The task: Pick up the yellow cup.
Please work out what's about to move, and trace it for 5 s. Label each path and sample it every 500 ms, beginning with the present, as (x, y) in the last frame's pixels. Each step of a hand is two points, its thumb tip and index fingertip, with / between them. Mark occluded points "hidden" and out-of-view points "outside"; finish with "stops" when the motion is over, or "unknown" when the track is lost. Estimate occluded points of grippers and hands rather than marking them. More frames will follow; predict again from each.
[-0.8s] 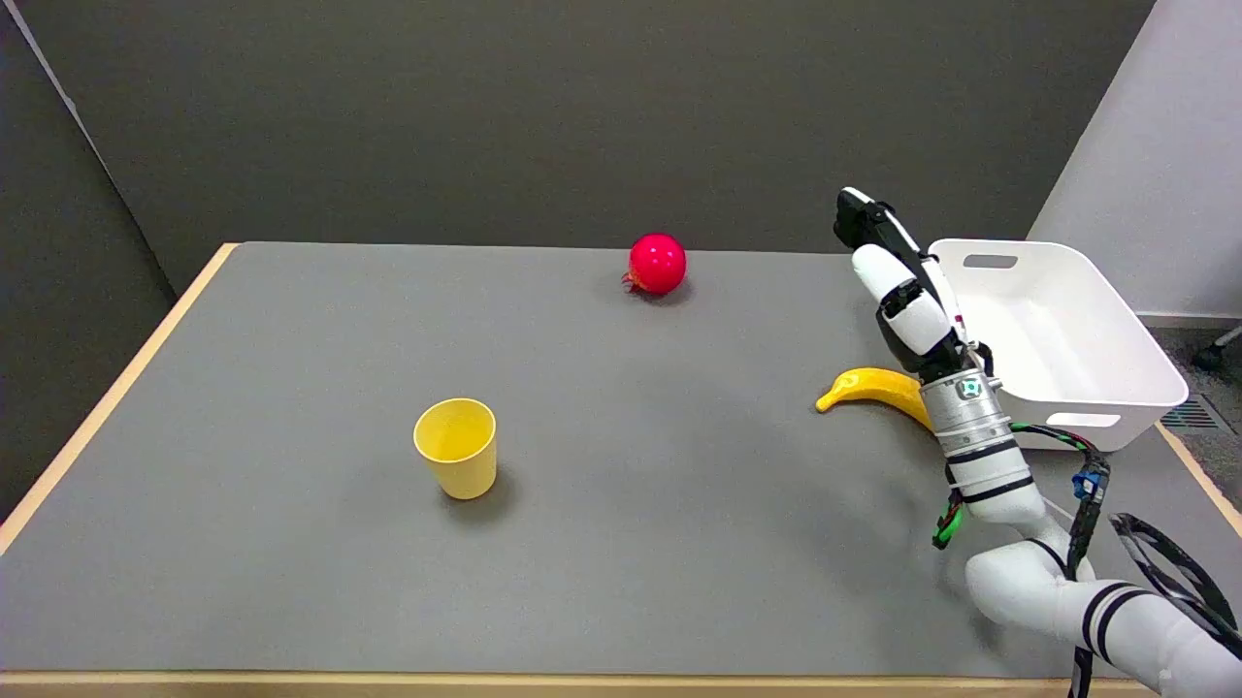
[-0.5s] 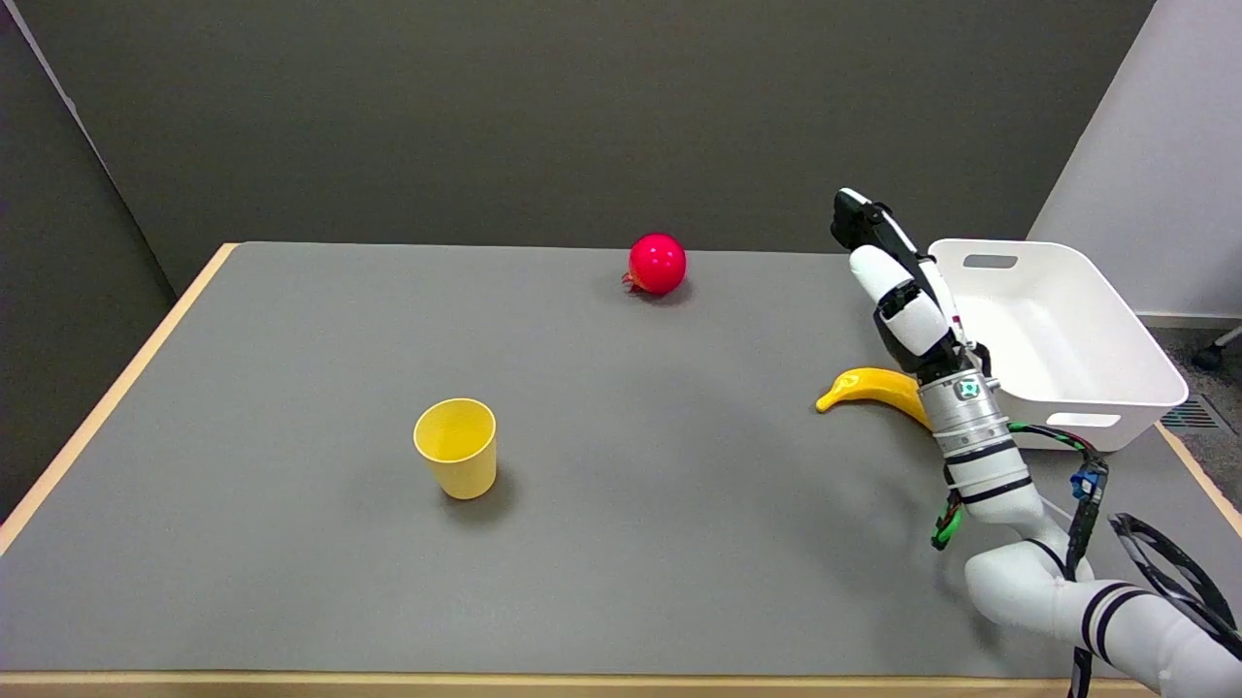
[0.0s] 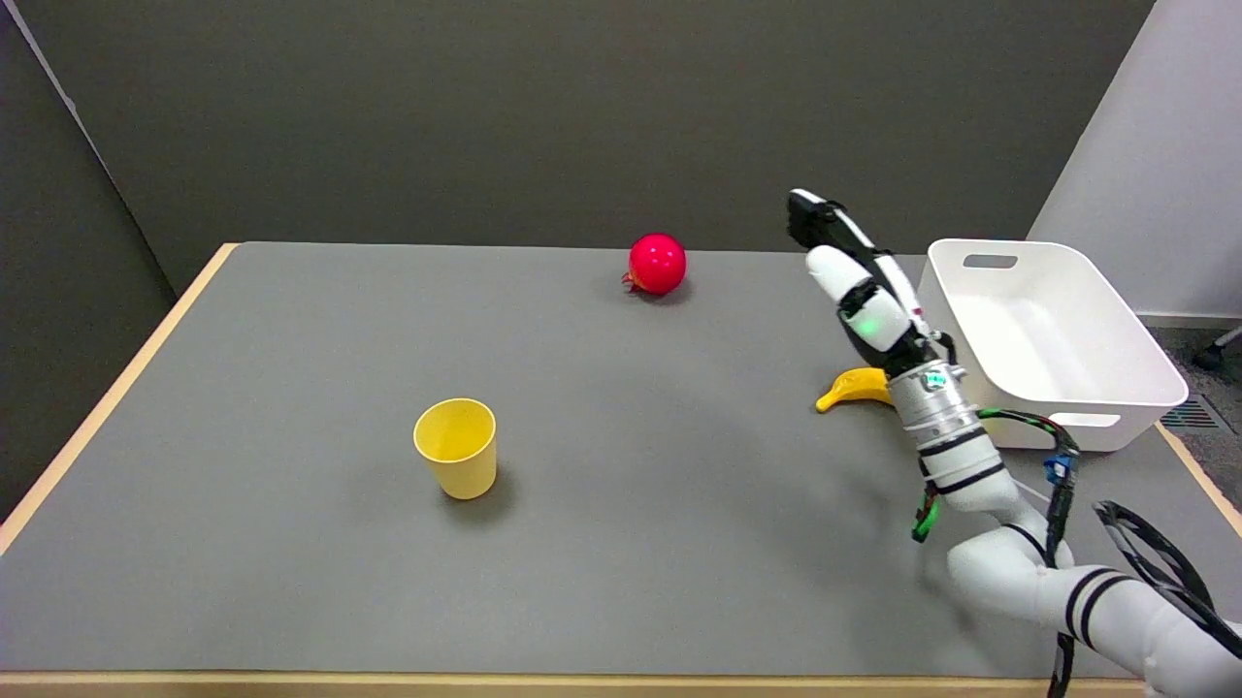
yellow cup: (456, 446) (456, 446) (456, 446) (456, 446) (456, 446) (456, 446) (456, 446) (456, 446) (456, 446) (464, 444) (478, 407)
five-fingered robot hand: (815, 254)/(794, 196) (663, 295)/(633, 230) (510, 335)/(472, 264) (427, 382)/(388, 312) (382, 450)/(342, 359) (398, 468)/(336, 367) (418, 486)/(345, 388) (434, 502)/(359, 410) (444, 500)/(388, 434) (448, 508)/(415, 436) (454, 470)/(427, 399)

